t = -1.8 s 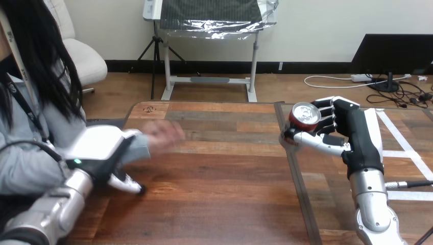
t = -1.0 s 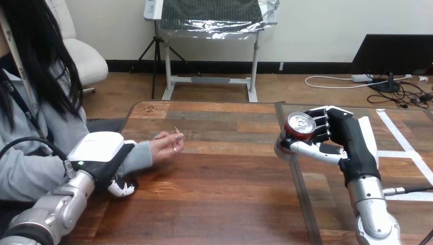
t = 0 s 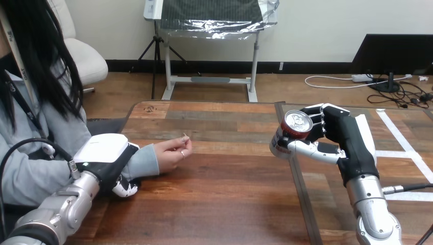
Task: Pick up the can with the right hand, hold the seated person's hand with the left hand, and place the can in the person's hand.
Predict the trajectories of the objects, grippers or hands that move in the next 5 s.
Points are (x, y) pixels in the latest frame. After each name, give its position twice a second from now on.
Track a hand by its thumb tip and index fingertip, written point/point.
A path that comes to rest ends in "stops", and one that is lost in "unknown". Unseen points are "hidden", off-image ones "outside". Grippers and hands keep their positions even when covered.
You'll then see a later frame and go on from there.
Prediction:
red and silver drink can: (291, 134) (291, 136) (290, 139) (289, 143) (288, 146) (287, 147) (286, 148) (285, 148) (283, 149) (282, 151) (279, 152)
left robot hand: (136, 185)/(137, 150) (140, 185)/(143, 149) (145, 185)/(148, 148) (150, 187)/(147, 137) (153, 186)/(151, 144) (154, 185)/(154, 150) (153, 185)/(154, 151) (153, 186)/(154, 151) (153, 186)/(153, 152) (152, 186)/(150, 152) (152, 186)/(149, 152)
right robot hand: (279, 141)/(298, 112) (278, 144)/(298, 114) (278, 147)/(298, 117) (277, 151)/(296, 121) (276, 153)/(295, 124) (276, 155)/(294, 125) (275, 156)/(293, 125) (273, 156)/(291, 126) (272, 157)/(290, 126) (270, 159)/(287, 127) (268, 160)/(284, 128)
person's hand: (188, 137)/(187, 142) (192, 144)/(192, 149) (197, 151)/(197, 156) (199, 152)/(200, 156) (197, 150)/(198, 154) (196, 149)/(197, 153) (197, 149)/(198, 153) (200, 150)/(200, 154) (201, 150)/(201, 154) (200, 150)/(201, 155) (201, 149)/(206, 157)

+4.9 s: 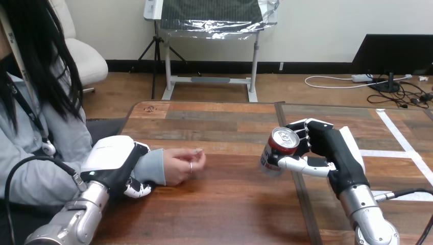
red and silver drink can: (279, 152) (275, 153) (272, 154) (269, 156) (266, 159) (262, 161) (254, 164) (247, 167) (244, 168) (239, 169) (235, 169)
left robot hand: (152, 185)/(149, 152) (153, 186)/(149, 152) (154, 187)/(150, 153) (160, 189)/(156, 154) (167, 192)/(164, 156) (172, 195)/(169, 158) (177, 197)/(174, 160) (181, 197)/(178, 159) (184, 196)/(182, 157) stops
right robot hand: (269, 160)/(285, 128) (265, 161)/(280, 129) (262, 162)/(277, 130) (260, 165)/(274, 133) (257, 168)/(271, 136) (252, 170)/(266, 138) (245, 173)/(258, 140) (240, 177)/(252, 143) (237, 178)/(248, 144) (231, 178)/(242, 144) (227, 178)/(239, 145)
person's hand: (202, 150)/(204, 156) (200, 145)/(213, 160) (201, 146)/(219, 167) (208, 151)/(226, 179) (216, 154)/(233, 188) (222, 156)/(240, 193) (224, 155)/(246, 194) (227, 155)/(250, 192) (231, 157)/(253, 188) (231, 161)/(253, 189) (229, 162)/(248, 188)

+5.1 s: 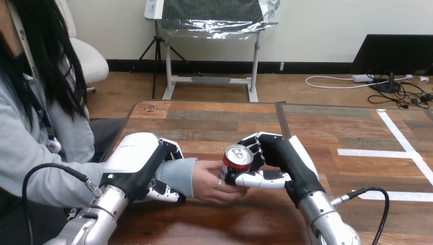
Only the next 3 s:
red and silver drink can: (235, 169) (233, 167) (231, 164) (233, 161) (232, 156) (230, 153) (223, 159)
left robot hand: (185, 199)/(181, 159) (183, 200)/(180, 160) (183, 198)/(179, 158) (184, 197)/(180, 157) (185, 196)/(181, 153) (188, 200)/(187, 146) (192, 200)/(185, 135)
right robot hand: (227, 178)/(238, 145) (225, 177)/(236, 144) (224, 174)/(235, 141) (225, 171)/(236, 138) (225, 168)/(235, 134) (221, 172)/(228, 129) (221, 167)/(233, 120)
person's hand: (229, 162)/(247, 188) (227, 161)/(245, 186) (227, 158)/(244, 184) (226, 156)/(244, 181) (225, 152)/(243, 177) (225, 143)/(237, 173) (221, 148)/(232, 176)

